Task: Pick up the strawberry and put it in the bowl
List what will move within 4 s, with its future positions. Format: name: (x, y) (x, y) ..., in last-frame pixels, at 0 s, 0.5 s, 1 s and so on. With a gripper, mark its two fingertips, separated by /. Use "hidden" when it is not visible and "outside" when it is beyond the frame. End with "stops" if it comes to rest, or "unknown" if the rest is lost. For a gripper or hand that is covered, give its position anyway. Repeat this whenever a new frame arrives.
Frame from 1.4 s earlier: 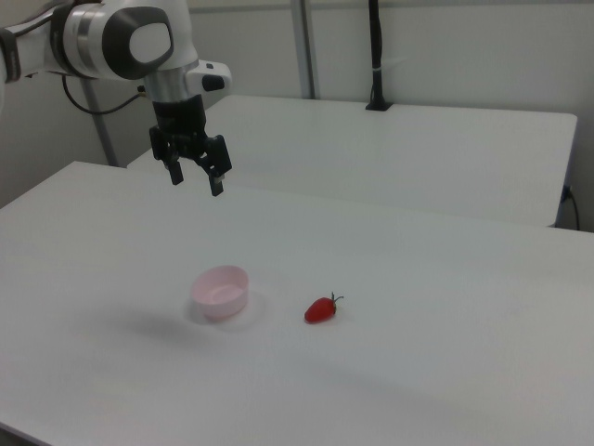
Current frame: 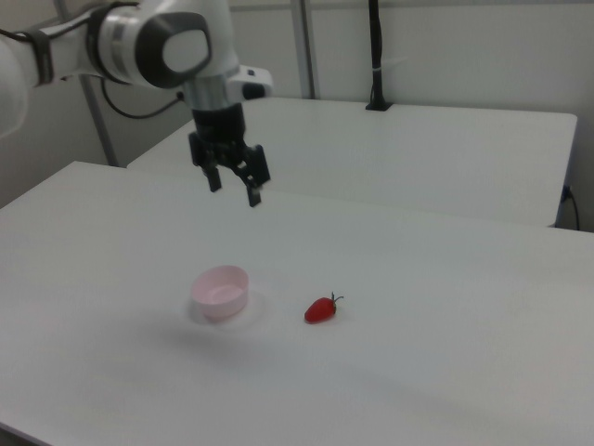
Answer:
red strawberry: (321, 309) (321, 309) (321, 309) (308, 298) (292, 284) (263, 277) (219, 277) (221, 287) (224, 296)
gripper: (257, 205)/(221, 193) (324, 280)/(290, 265) (332, 305)/(304, 288) (329, 316)/(308, 303) (327, 308)/(313, 301) (267, 267)/(251, 263) (230, 282)/(213, 280) (236, 285)/(207, 280) (226, 227)/(189, 224)

